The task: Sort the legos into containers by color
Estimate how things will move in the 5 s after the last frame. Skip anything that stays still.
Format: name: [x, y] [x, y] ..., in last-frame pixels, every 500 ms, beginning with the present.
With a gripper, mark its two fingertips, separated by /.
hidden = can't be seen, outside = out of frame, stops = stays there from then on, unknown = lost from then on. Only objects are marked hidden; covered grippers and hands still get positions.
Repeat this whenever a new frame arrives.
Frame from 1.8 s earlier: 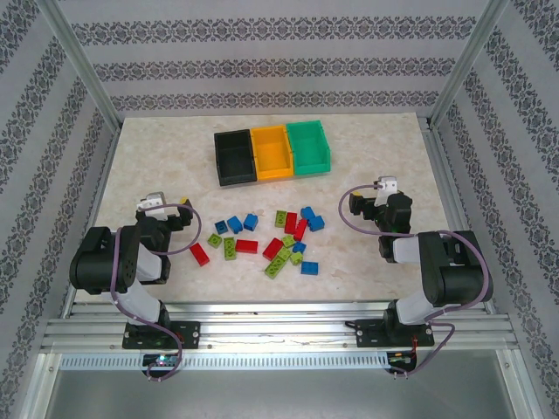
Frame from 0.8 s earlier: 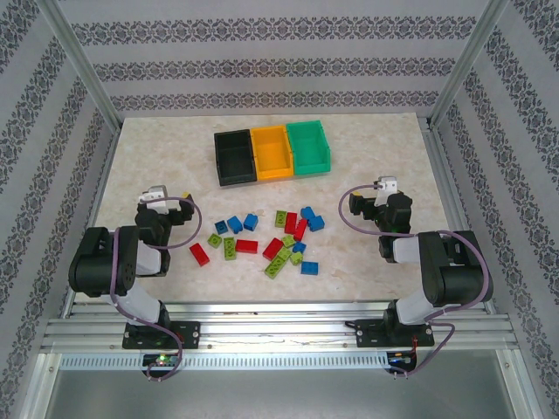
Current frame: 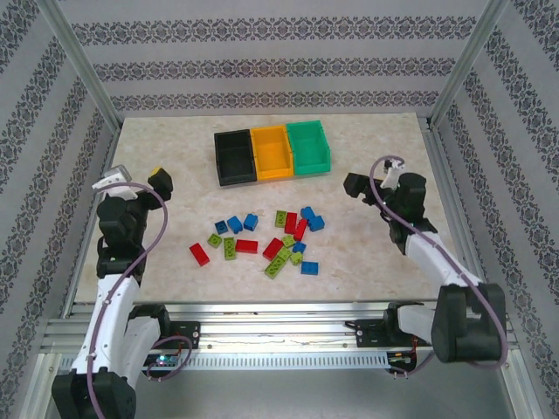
black bin: [235, 157] [235, 157] [235, 157] [235, 157] [235, 157] [236, 157] [244, 165] [248, 175] stops
yellow bin: [272, 153] [272, 153] [272, 153] [272, 153] [272, 153] [272, 154] [282, 166] [287, 174] stops
green bin: [308, 148] [308, 148] [308, 148] [308, 148] [309, 148] [309, 149] [320, 169] [325, 174] stops
robot's left gripper: [129, 179]/[159, 169] [164, 223]/[191, 210] [168, 237]/[194, 223] stops
robot's right gripper: [348, 175]/[370, 180] [310, 218]/[326, 221] [312, 224]/[324, 223] [313, 196]/[322, 196] [308, 145]/[316, 147] [306, 162]/[314, 163] [315, 185]/[323, 185] [318, 188]/[333, 188] [309, 196]/[324, 194] [297, 226]/[312, 224] [298, 226]/[305, 226]

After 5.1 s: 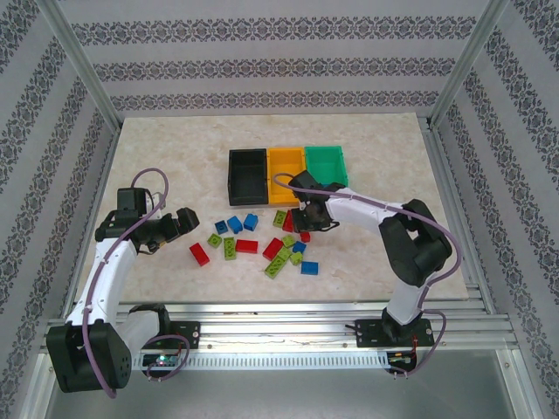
red lego brick: [304, 232] [293, 189] [281, 173] [279, 172] [279, 172] [279, 172] hidden hidden hidden [279, 172] [279, 172]
small green lego brick: [296, 258] [296, 258] [296, 258] hidden hidden hidden hidden [252, 189] stops
robot's right gripper: [299, 227]/[305, 226] [289, 185]/[296, 185] [286, 179]/[297, 179] [272, 230]/[286, 225] [293, 261]/[308, 257] [294, 261]/[304, 258] [268, 225]/[276, 223] [245, 179]/[258, 176] [278, 220]/[292, 216] [301, 267]/[321, 263] [299, 271]/[313, 268]

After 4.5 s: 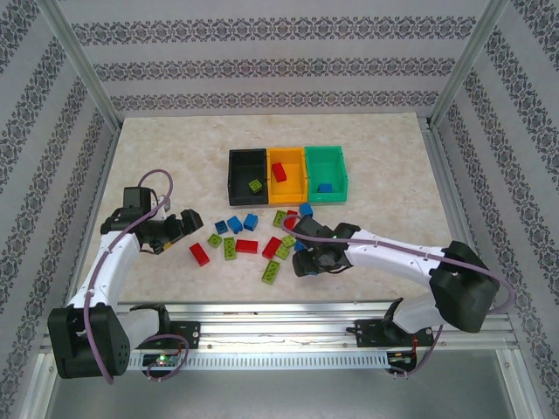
blue lego brick: [309, 268] hidden hidden hidden hidden hidden hidden hidden [321, 169] [321, 169] hidden
robot's right gripper: [301, 267]/[321, 263] [299, 271]/[313, 268] [296, 237]/[308, 234] [313, 173]/[325, 174] [316, 172]/[331, 174] [317, 174]/[334, 176] [313, 177]/[330, 179] [293, 205]/[310, 202] [299, 214]/[315, 212] [303, 215]/[312, 213] [308, 193]/[316, 192]

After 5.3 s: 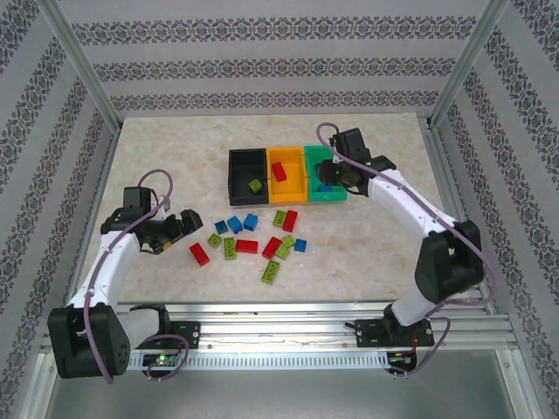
red lego brick: [290, 221] [290, 221] [291, 221] [292, 221] [294, 221] [295, 221] hidden hidden hidden [282, 185] [282, 185]
robot's right gripper: [324, 173]/[332, 173] [322, 176]/[335, 177] [302, 199]/[317, 197] [283, 225]/[298, 222] [295, 224]/[309, 221] [293, 218]/[307, 216] [293, 225]/[303, 223] [289, 211]/[299, 209] [288, 177]/[300, 176] [291, 186]/[306, 185] [290, 210]/[304, 207]

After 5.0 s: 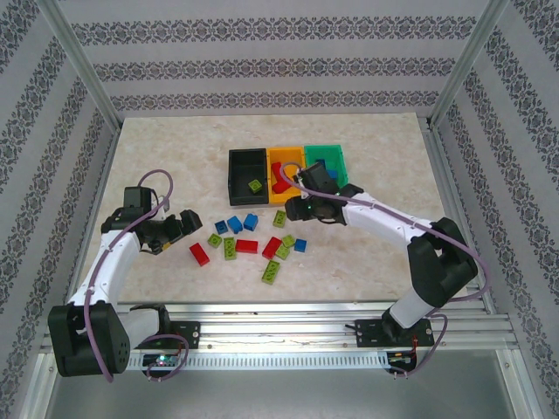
small blue lego brick: [300, 245] [300, 245] [300, 245] hidden hidden hidden hidden hidden [317, 177] stops
robot's left gripper: [173, 241]/[198, 226] [158, 240]/[182, 224] [158, 240]/[183, 223] [160, 241]/[185, 224] [162, 241]/[187, 224] [163, 241]/[187, 224] [163, 241]/[188, 224] [163, 240]/[188, 224] [163, 237]/[188, 220] [166, 236]/[191, 220] [174, 213]/[198, 197]
robot's right gripper: [291, 210]/[304, 207] [275, 229]/[288, 225] [293, 241]/[307, 238] [296, 242]/[309, 237] [293, 246]/[306, 240] [297, 247]/[303, 244] [312, 206]/[318, 206] [318, 156]/[328, 158] [309, 179]/[320, 179] [279, 218]/[291, 215] [278, 224]/[292, 222]

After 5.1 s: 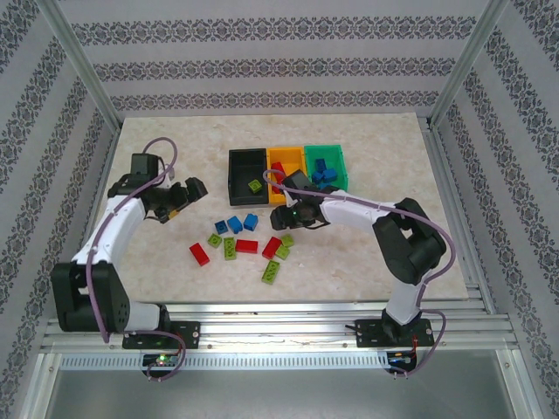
robot's left gripper: [179, 210]/[203, 194] [190, 208]/[213, 194] [188, 210]/[213, 198] [188, 214]/[213, 202] [188, 215]/[213, 203] [190, 216]/[215, 204] [206, 217]/[229, 211] [208, 223]/[231, 223] [215, 222]/[235, 222] [221, 206]/[242, 208] [205, 194]/[224, 188]
robot's right gripper: [276, 223]/[291, 221] [271, 220]/[286, 218] [281, 222]/[289, 221] [259, 190]/[268, 188] [243, 179]/[257, 177] [273, 221]/[287, 218] [288, 231]/[303, 228] [300, 229]/[315, 228] [343, 229]/[358, 233] [315, 235]/[329, 236] [245, 220]/[260, 218]

